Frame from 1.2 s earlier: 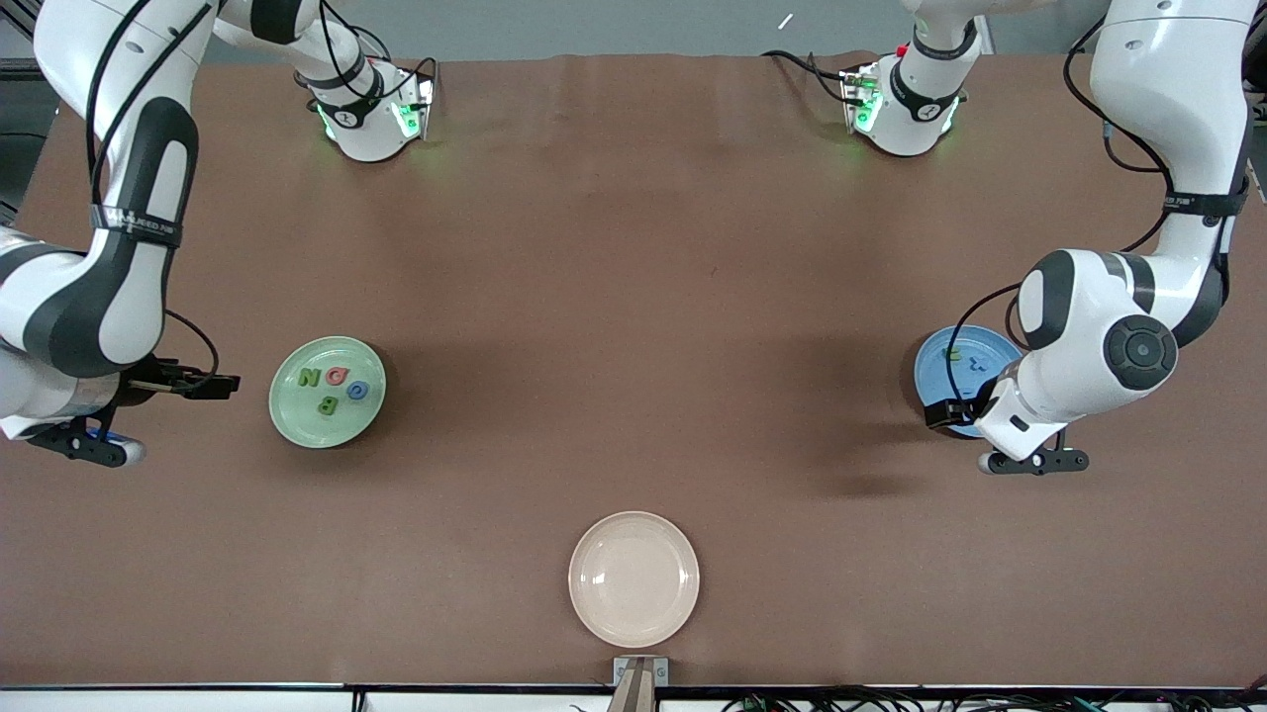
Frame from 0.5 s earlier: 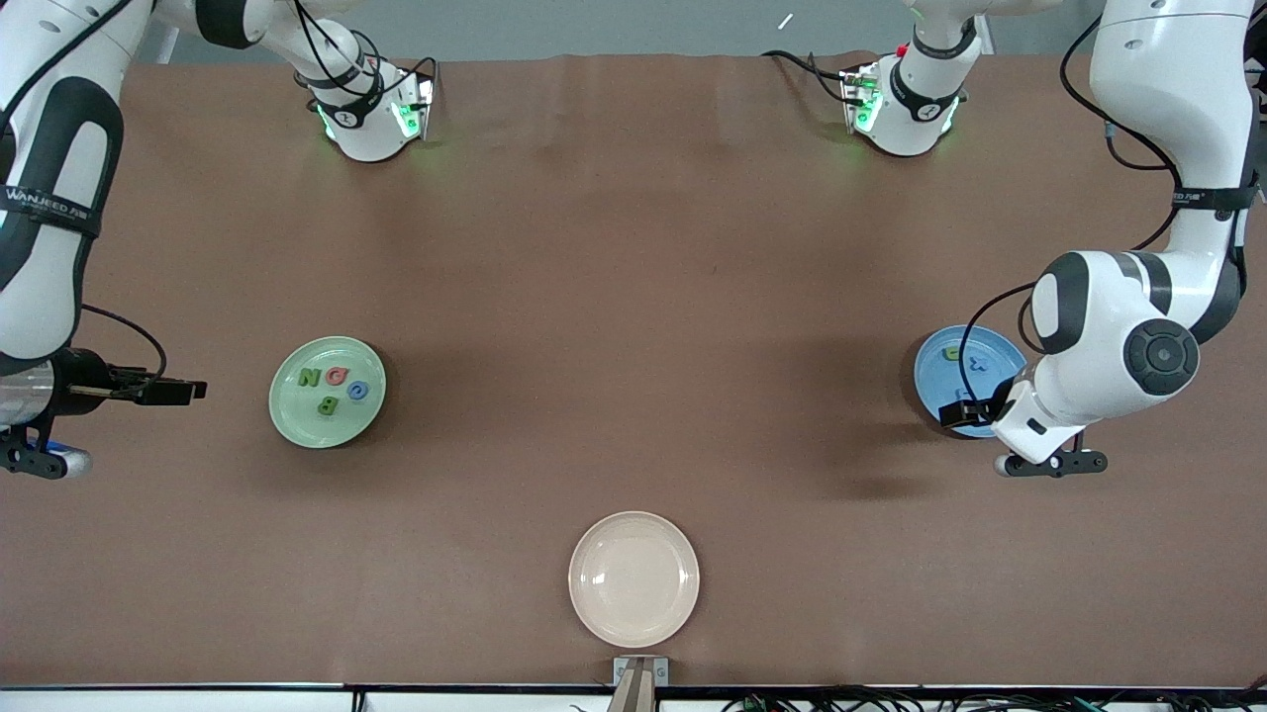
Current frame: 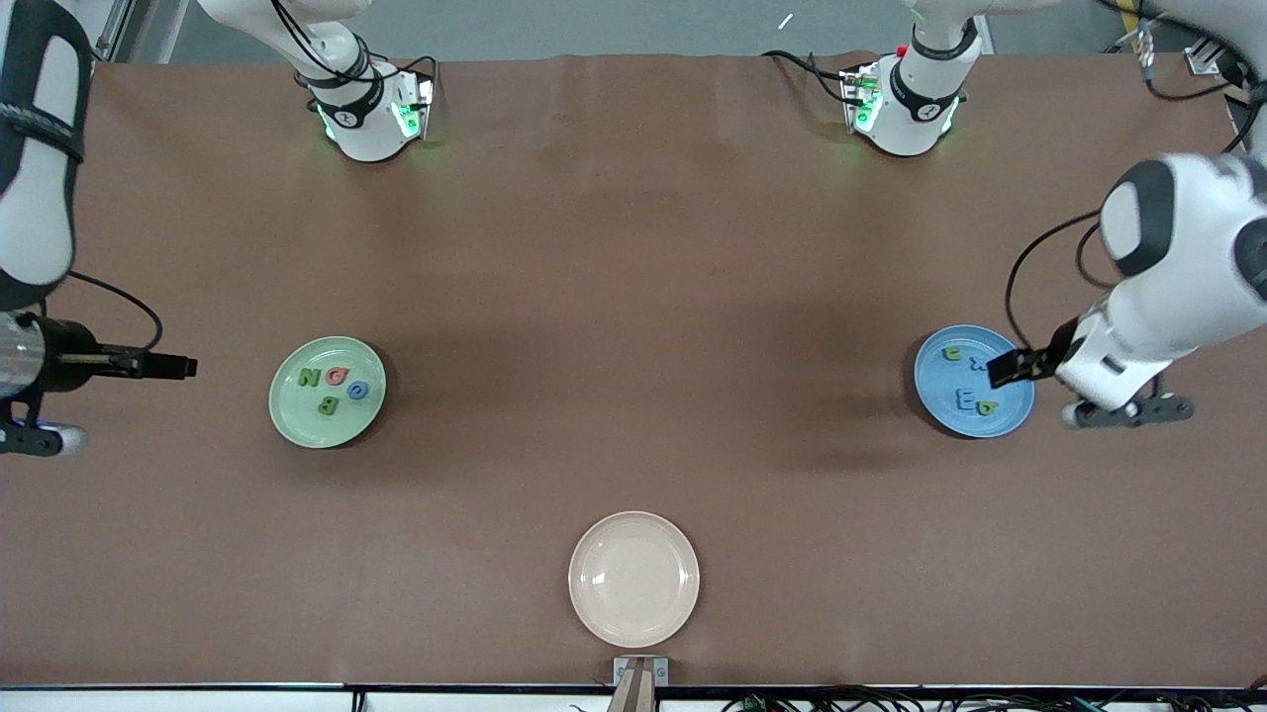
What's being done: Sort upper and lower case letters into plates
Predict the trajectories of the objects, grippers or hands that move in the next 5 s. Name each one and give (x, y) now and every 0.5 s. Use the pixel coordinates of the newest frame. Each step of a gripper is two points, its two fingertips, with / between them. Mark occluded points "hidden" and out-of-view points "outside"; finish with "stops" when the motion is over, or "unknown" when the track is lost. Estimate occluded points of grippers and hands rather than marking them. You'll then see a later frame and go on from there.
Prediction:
robot's left gripper: (996, 381)/(1060, 376) (1051, 311)/(1125, 306) (1079, 308)/(1159, 303) (1099, 322)/(1182, 316) (1123, 285)/(1210, 281) (1122, 279)/(1205, 279) (1114, 281)/(1199, 282) (1114, 282)/(1200, 284) (1113, 282)/(1199, 285) (1112, 259)/(1198, 262) (1112, 255)/(1198, 257)
robot's right gripper: (127, 359)/(193, 367) (102, 316)/(172, 321) (96, 298)/(167, 302) (100, 298)/(171, 302) (100, 298)/(171, 302) (77, 301)/(151, 306) (66, 277)/(142, 281) (59, 252)/(137, 255) (67, 230)/(142, 233) (62, 225)/(138, 227) (54, 223)/(132, 226)

